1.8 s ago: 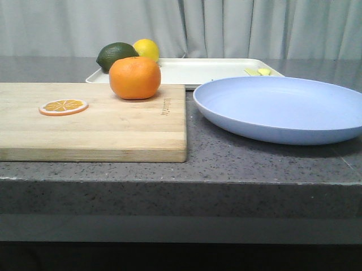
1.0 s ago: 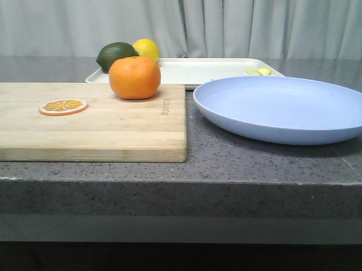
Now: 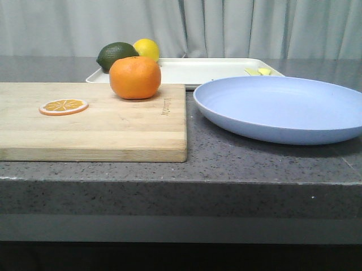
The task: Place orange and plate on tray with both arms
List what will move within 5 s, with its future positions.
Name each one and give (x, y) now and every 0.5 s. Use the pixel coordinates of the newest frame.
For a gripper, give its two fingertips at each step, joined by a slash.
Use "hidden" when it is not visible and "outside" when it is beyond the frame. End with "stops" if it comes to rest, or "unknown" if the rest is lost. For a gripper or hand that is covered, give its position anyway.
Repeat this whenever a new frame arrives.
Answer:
whole orange: (135, 78) (135, 78) (135, 78) (135, 78) (135, 78) (135, 78) (135, 78) (134, 78) (194, 68) (271, 54) (273, 84)
left black gripper: outside outside outside outside (72, 6)/(132, 6) (107, 40)/(158, 46) (115, 69)/(162, 82) (115, 75)/(160, 90) (173, 64)/(224, 80) (247, 50)/(305, 67) (249, 78)/(304, 98)

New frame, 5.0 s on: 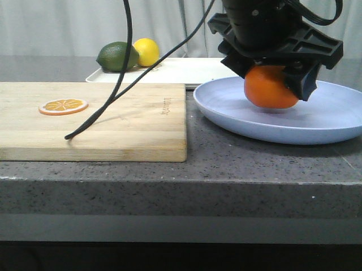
whole orange: (273, 85) (272, 93) stops
left black gripper: (249, 79)/(304, 99) (249, 77)/(305, 99) (241, 28)/(305, 40) outside outside outside outside outside outside outside outside
right black gripper: outside outside outside outside outside outside (355, 90)/(361, 110) (348, 99)/(361, 120) (349, 109)/(361, 128) (358, 115)/(361, 130) (360, 118)/(361, 131)

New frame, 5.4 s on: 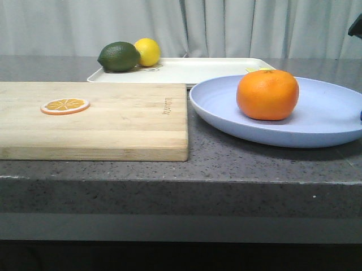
whole orange: (268, 95) (257, 70) (238, 10) (223, 26) (208, 43) (196, 56) (195, 59) stops
light blue plate: (281, 111) (270, 86) (249, 26) (232, 39) (216, 53) (203, 64) (203, 68) stops
right black gripper: (361, 119)/(361, 132) (348, 88)/(351, 100) (317, 26)/(324, 35) (293, 41)/(299, 49) (269, 56)/(274, 63) (250, 68)/(255, 74) (248, 66)/(255, 74) (251, 59)/(260, 65) (254, 52)/(265, 57) (255, 48)/(268, 53) outside

